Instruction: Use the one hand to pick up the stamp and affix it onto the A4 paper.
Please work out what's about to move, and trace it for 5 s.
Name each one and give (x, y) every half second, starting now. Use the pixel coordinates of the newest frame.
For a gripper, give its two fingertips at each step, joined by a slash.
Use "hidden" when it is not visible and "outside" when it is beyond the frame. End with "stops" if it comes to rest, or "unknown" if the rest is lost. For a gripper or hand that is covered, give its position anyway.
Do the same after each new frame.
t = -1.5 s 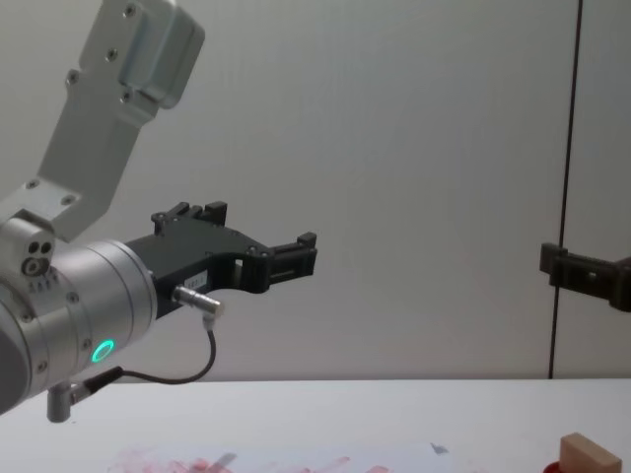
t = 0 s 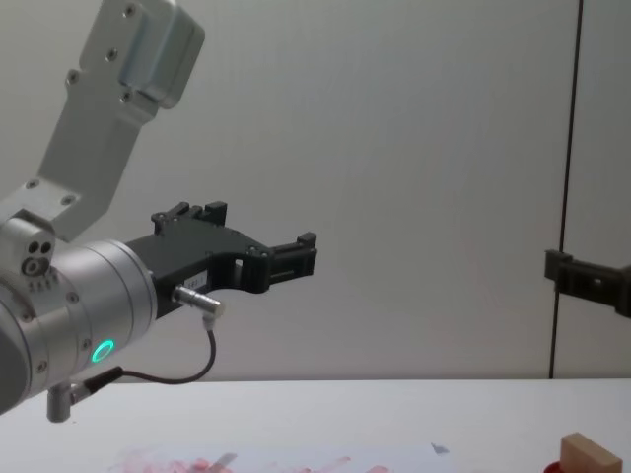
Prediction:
wooden block stamp: (590, 461) (590, 461) (590, 461) (590, 461) (590, 461) (588, 461) (577, 449) (516, 395) (430, 400) (378, 466) hidden
right gripper: (553, 265)/(629, 242) (560, 323)/(629, 298) (567, 381)/(629, 354) (570, 432)/(629, 404) (554, 456)/(621, 430) (552, 465)/(601, 446) (554, 448)/(586, 436) (497, 389)/(527, 380) (410, 393)/(441, 383) (353, 462)/(385, 456) (339, 471)/(371, 471)

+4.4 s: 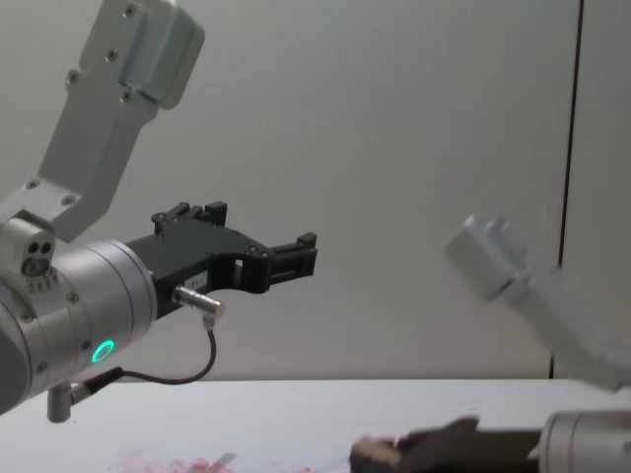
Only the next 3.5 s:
wooden block stamp: (378, 466) hidden hidden hidden (513, 367) (554, 408) (577, 441) (584, 458)
right gripper: (357, 459)/(388, 451) (338, 471)/(370, 471) (344, 471)/(376, 471) (422, 404)/(453, 400) (492, 357)/(524, 349) (533, 399)/(564, 391) (556, 435)/(586, 426) (562, 454)/(593, 444)

